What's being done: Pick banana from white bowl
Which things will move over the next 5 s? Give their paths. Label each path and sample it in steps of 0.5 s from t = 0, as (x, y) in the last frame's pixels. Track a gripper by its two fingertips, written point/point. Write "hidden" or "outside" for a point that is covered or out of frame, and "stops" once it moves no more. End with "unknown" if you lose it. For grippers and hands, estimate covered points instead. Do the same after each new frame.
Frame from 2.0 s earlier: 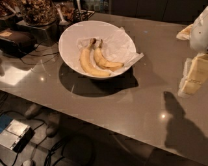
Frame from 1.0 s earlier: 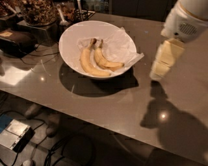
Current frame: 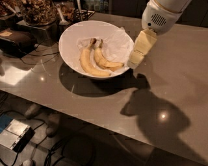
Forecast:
robot gripper: (131, 66)/(145, 29) (116, 63)/(134, 29) (107, 61)/(130, 30) (103, 59)/(127, 33) (103, 58)/(123, 38) (102, 61)/(117, 44) (100, 64)/(114, 48) (98, 67)/(111, 52) (97, 69)/(110, 54) (99, 69)/(111, 54) (103, 65)/(115, 50)

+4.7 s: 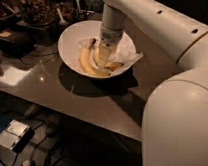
robot gripper: (101, 68)/(113, 53) (104, 64)/(117, 48) (105, 62)/(117, 48) (105, 63)/(116, 50) (104, 64)/(113, 51) (102, 65)/(111, 53) (101, 66)/(109, 56) (101, 68)/(109, 58) (102, 69)/(109, 60) (104, 68)/(109, 60) (105, 67)/(110, 59)

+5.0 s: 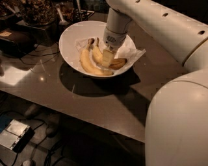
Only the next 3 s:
yellow banana with brown marks: (105, 59) (112, 54) (118, 49) (126, 46) (135, 48) (144, 52) (153, 61)
robot gripper: (105, 67)/(110, 59) (113, 63)/(117, 54) (120, 59)/(123, 49) (129, 57)/(132, 45) (139, 59)/(140, 47) (147, 63)/(148, 51) (156, 72)/(157, 59)

